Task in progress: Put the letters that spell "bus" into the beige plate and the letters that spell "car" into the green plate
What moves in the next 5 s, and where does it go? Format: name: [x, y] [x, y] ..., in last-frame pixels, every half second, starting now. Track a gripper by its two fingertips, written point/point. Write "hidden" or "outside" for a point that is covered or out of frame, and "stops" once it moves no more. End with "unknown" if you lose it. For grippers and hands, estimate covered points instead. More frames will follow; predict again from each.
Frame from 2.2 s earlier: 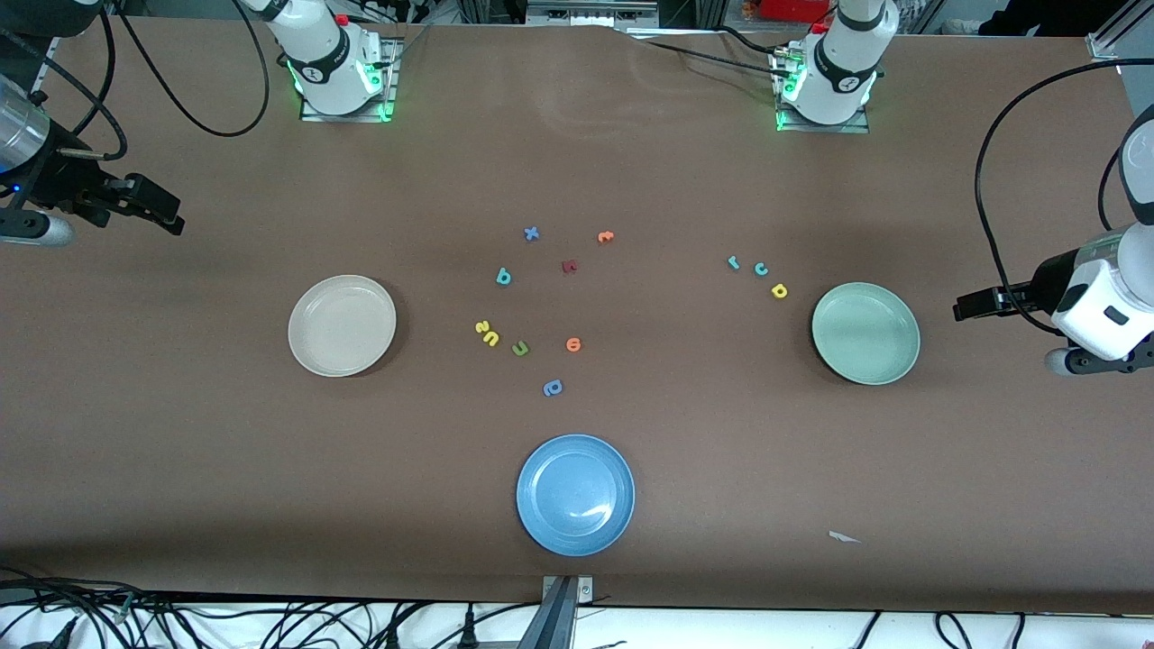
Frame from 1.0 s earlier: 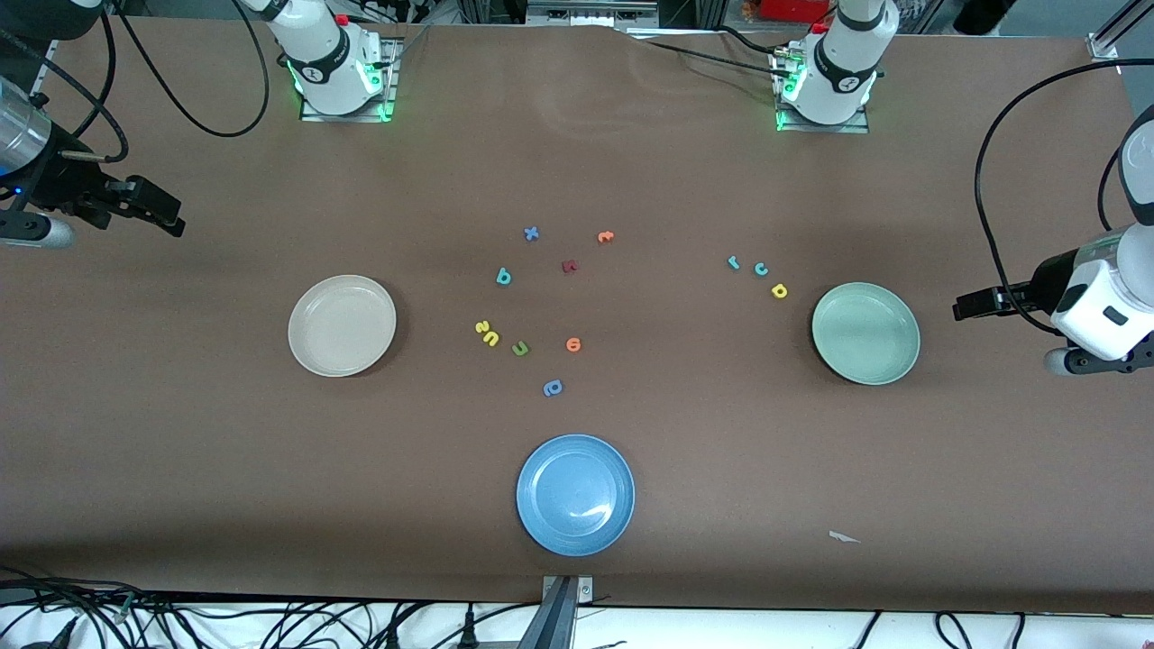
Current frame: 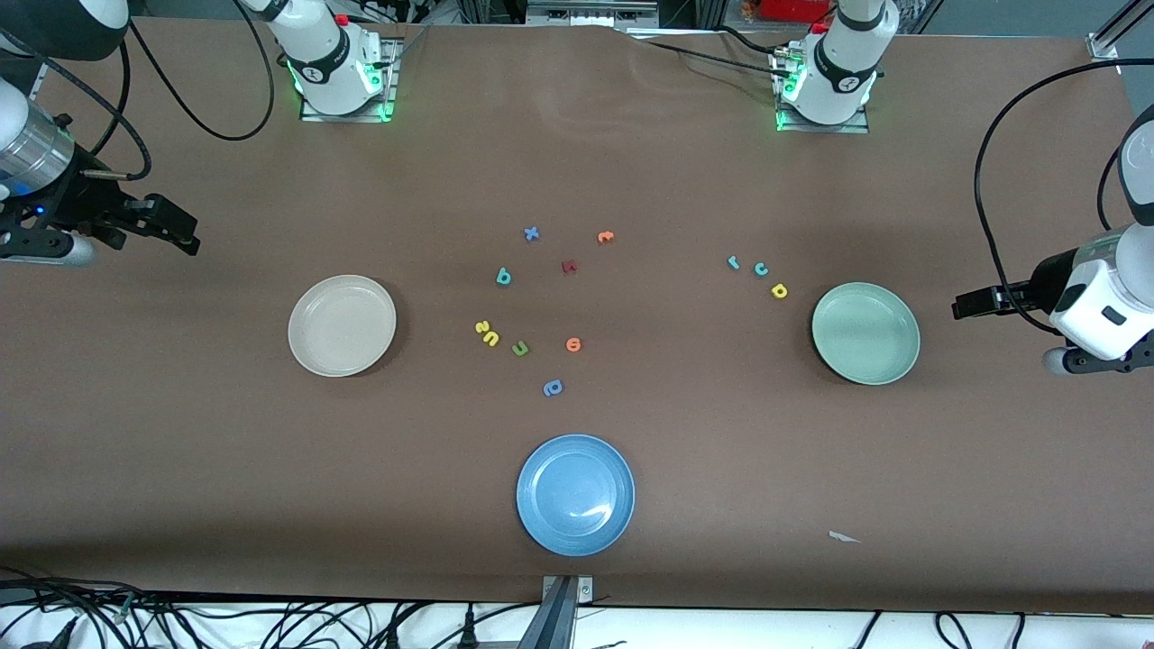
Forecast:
robot's left gripper: [957, 310]/[1019, 303] [956, 309]/[1019, 302] [956, 309]/[1019, 302] [956, 309]/[1019, 302] [956, 309]/[1019, 302] [956, 309]/[1019, 302] [955, 308]/[1018, 301] [937, 302]/[998, 296] [875, 297]/[931, 289] [810, 308]/[858, 291] [788, 310]/[830, 290]
robot's right gripper: [126, 244]/[194, 250] [121, 244]/[188, 250] [120, 243]/[188, 250] [120, 243]/[188, 249] [120, 242]/[188, 248] [121, 241]/[189, 247] [125, 240]/[193, 246] [203, 250]/[268, 249] [327, 274]/[386, 265] [392, 305]/[437, 296] [448, 324]/[477, 317]

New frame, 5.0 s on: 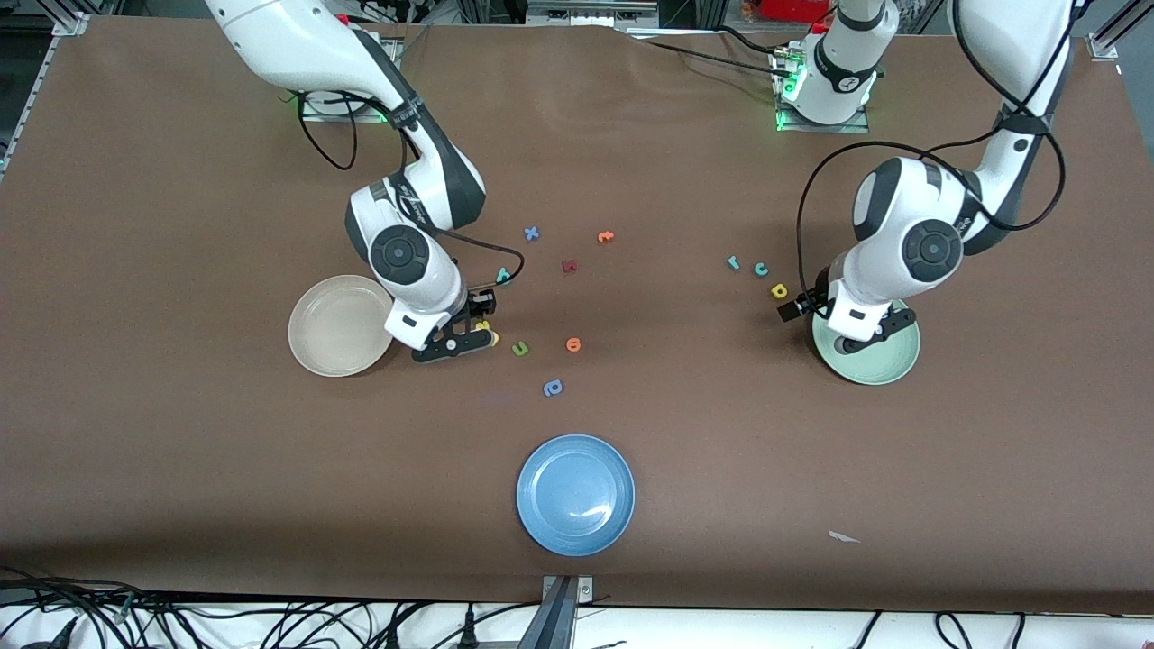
yellow letter s: [481, 326] [481, 326] [481, 326] [481, 326] hidden hidden hidden [359, 326] stops
robot's left gripper: [785, 311]/[827, 290] [766, 304]/[802, 282] [763, 298]/[797, 278] [765, 295]/[791, 279] [764, 299]/[783, 287] [767, 297]/[778, 291] [792, 303]/[805, 297] [860, 309]/[873, 304] [848, 314]/[862, 310] [832, 319]/[868, 306] [779, 311]/[818, 288]
robot's right gripper: [450, 325]/[478, 318] [465, 330]/[493, 322] [470, 330]/[494, 323] [473, 329]/[486, 326] [390, 323]/[405, 321] [343, 323]/[357, 320] [346, 325]/[362, 322] [325, 335]/[373, 326] [375, 328]/[424, 333] [452, 328]/[489, 345] [466, 332]/[491, 348]

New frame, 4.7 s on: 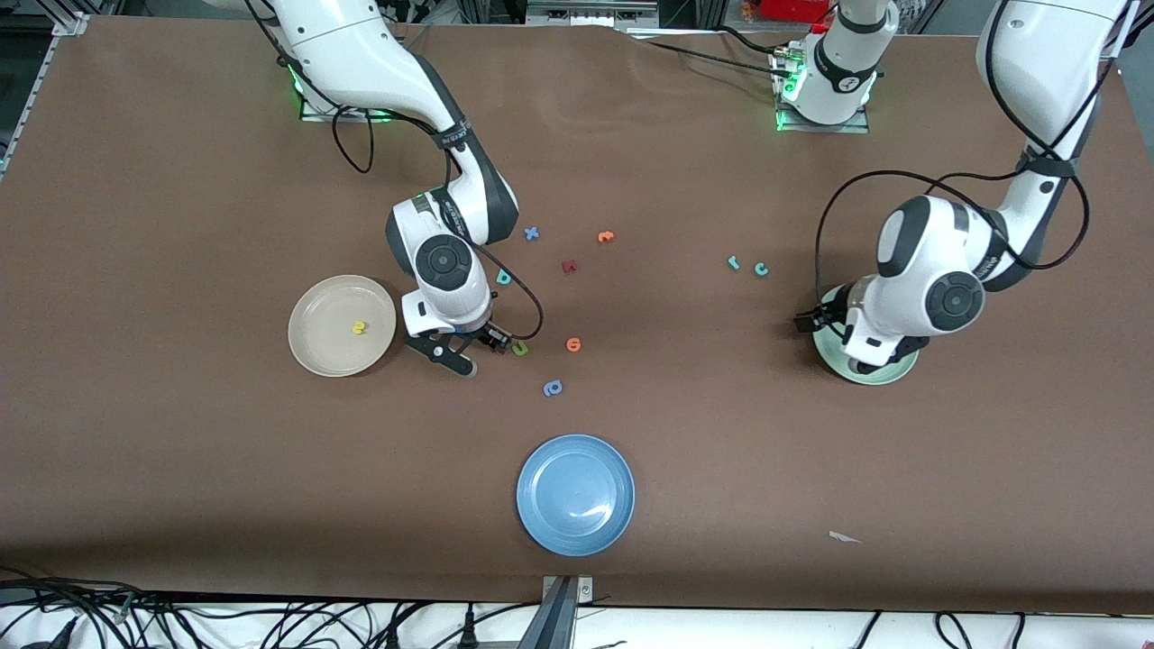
robot's left gripper: [803, 317]/[845, 297] [760, 306]/[795, 283] [748, 280]/[779, 260] [746, 275]/[775, 256] [749, 272]/[769, 259] [749, 271]/[769, 259] [749, 271]/[765, 261] stops
robot's right gripper: [461, 330]/[492, 347] [474, 330]/[498, 345] [482, 329]/[502, 342] [481, 330]/[501, 343] [485, 336]/[496, 343] [474, 336]/[485, 342] [419, 319]/[432, 324] [331, 302]/[346, 303] [324, 304]/[338, 305] [325, 300]/[343, 302] [329, 297]/[377, 302]

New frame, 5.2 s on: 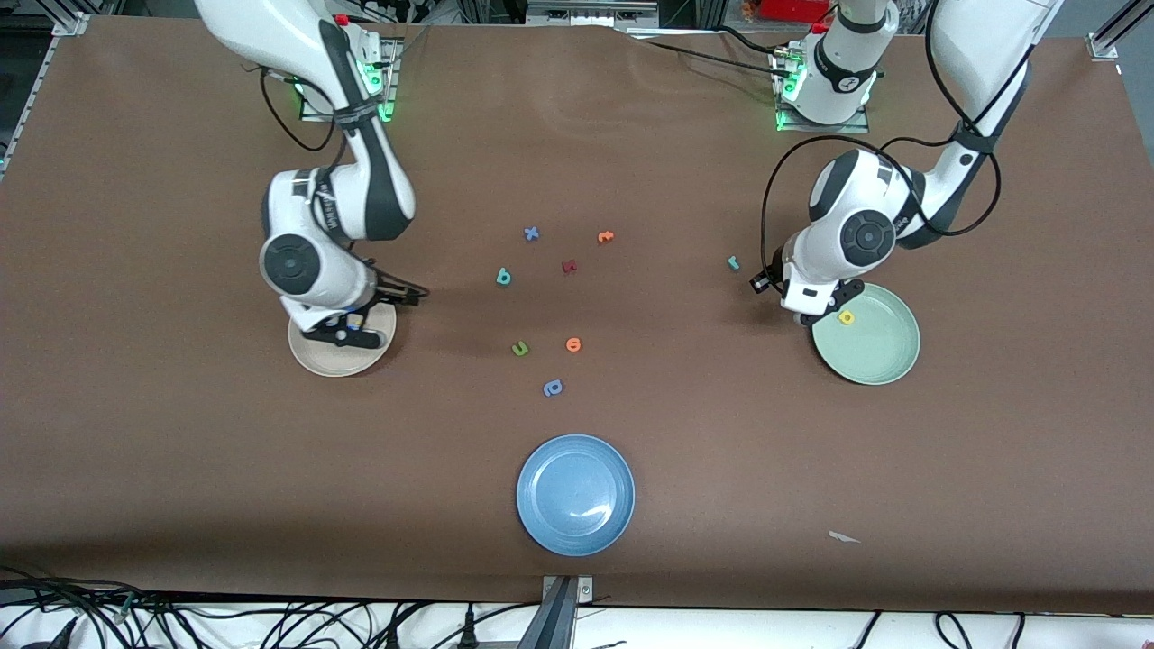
robot's left gripper: [762, 277]/[771, 271] [828, 298]/[838, 292] [887, 313]/[897, 308] [875, 324]/[901, 312] [874, 328]/[907, 312] [874, 328]/[907, 312] [874, 328]/[907, 312] [861, 331]/[904, 311] [798, 316]/[839, 292] [743, 294]/[779, 268] [723, 275]/[756, 250]
robot's right gripper: [363, 290]/[410, 299] [467, 268]/[505, 285] [487, 267]/[519, 282] [490, 270]/[514, 282] [494, 272]/[509, 280] [495, 274]/[506, 280] [494, 276]/[505, 282] [480, 279]/[492, 284] [432, 290]/[446, 294] [368, 307]/[383, 308] [327, 313]/[343, 314]

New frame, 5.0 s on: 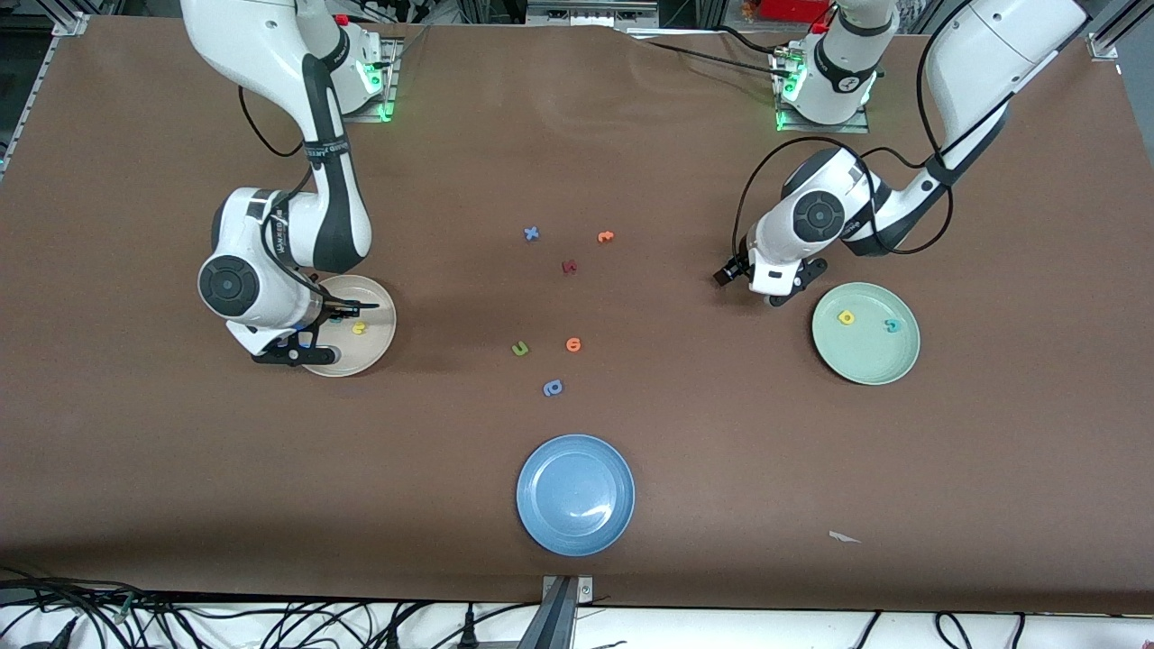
robot's left gripper: [723, 274]/[755, 249] [721, 269]/[742, 252] [721, 267]/[738, 254] [722, 266]/[734, 256] [722, 265]/[733, 257] [722, 267]/[739, 254] [726, 270]/[740, 257] [727, 270]/[739, 258] [727, 269]/[736, 260] [729, 267]/[733, 264] [737, 283]/[742, 279]
robot's right gripper: [328, 313]/[343, 313] [315, 311]/[358, 313] [308, 309]/[356, 310] [288, 312]/[340, 311] [202, 288]/[266, 285] [191, 272]/[259, 266] [185, 260]/[254, 250] [157, 235]/[226, 233] [107, 205]/[175, 207] stops

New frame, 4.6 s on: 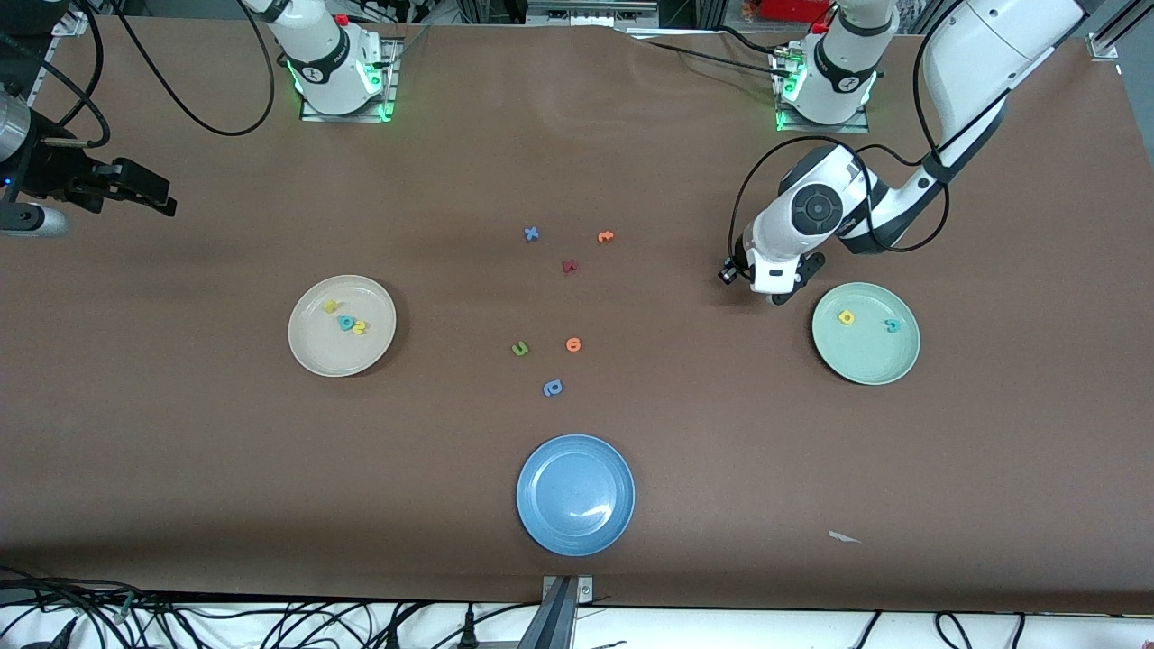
robot's left gripper: [729, 268]/[733, 264] [743, 287]/[747, 283] [813, 312]/[818, 308] [874, 316]/[879, 313] [872, 318]/[879, 314] [872, 335]/[906, 317] [890, 345]/[937, 323] [924, 336]/[979, 318] [956, 327]/[1019, 317] [979, 311]/[1043, 306] [1007, 294]/[1076, 289]

